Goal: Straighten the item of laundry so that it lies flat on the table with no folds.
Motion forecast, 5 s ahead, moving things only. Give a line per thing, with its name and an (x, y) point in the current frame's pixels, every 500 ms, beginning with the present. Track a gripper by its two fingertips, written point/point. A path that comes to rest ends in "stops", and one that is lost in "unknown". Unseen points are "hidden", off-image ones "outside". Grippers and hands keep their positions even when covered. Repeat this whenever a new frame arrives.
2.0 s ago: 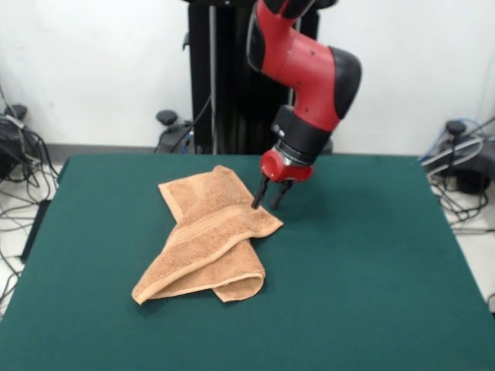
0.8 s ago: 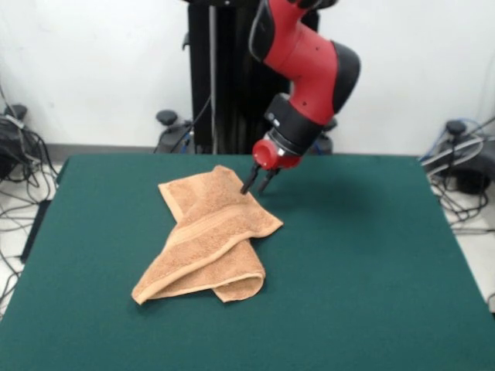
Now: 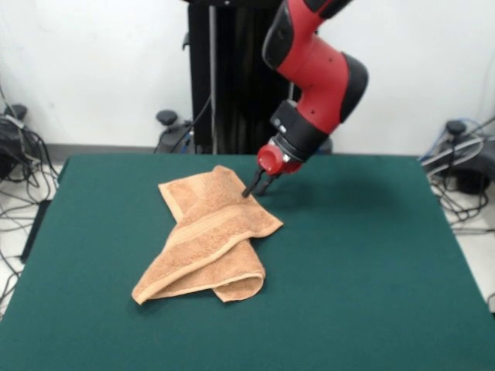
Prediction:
robot gripper: (244, 196)/(260, 194) (243, 196)/(258, 195) (242, 198)/(256, 196) (241, 199)/(255, 196) (242, 199)/(255, 196) (242, 199)/(255, 196) (245, 201)/(258, 197) (257, 208)/(268, 204) (276, 222)/(283, 218) (282, 230)/(288, 226) (277, 235)/(283, 231)

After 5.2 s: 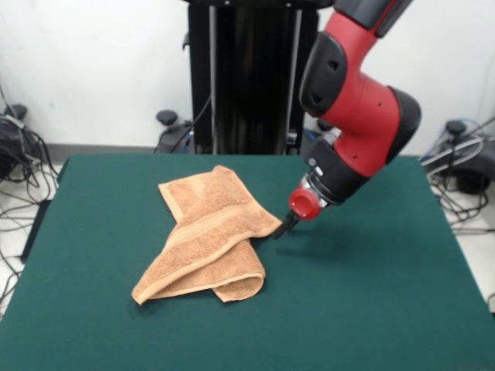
robot gripper: (275, 237)/(280, 233) (258, 227)/(264, 223) (254, 227)/(261, 223) (254, 230)/(261, 225) (256, 230)/(262, 225) (260, 229)/(266, 224) (262, 227)/(267, 222) stops

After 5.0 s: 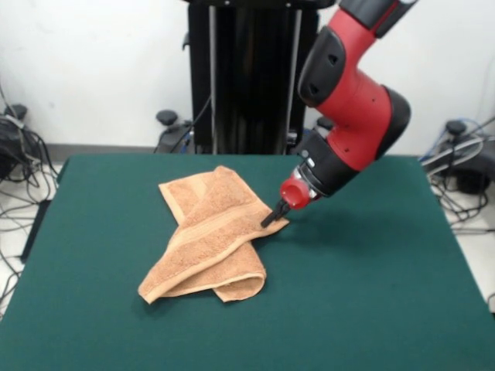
robot gripper: (263, 225)/(269, 221) (263, 224)/(270, 220) (264, 219)/(276, 215) (263, 208)/(280, 202) (262, 205)/(279, 200) (260, 204)/(277, 199) (260, 204)/(276, 199) (261, 205)/(276, 200) (260, 206)/(276, 200) (258, 208)/(273, 202) (258, 210)/(272, 203)

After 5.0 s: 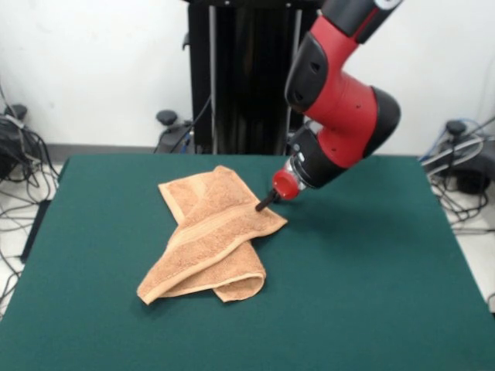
robot gripper: (258, 209)/(272, 202) (258, 210)/(272, 203) (257, 211)/(271, 204) (255, 212)/(270, 204) (254, 213)/(268, 204) (254, 213)/(265, 206) (253, 195)/(259, 191) (252, 181)/(258, 177) (243, 174)/(250, 170) (236, 174)/(246, 169) (231, 197)/(249, 189)

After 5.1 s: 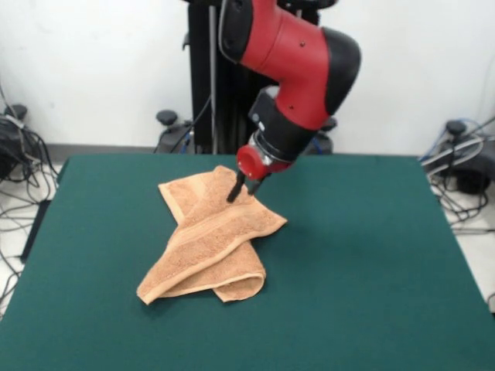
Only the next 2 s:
robot gripper: (230, 201)/(250, 193) (250, 213)/(271, 206) (265, 194)/(289, 187) (275, 176)/(302, 167) (284, 174)/(312, 166)

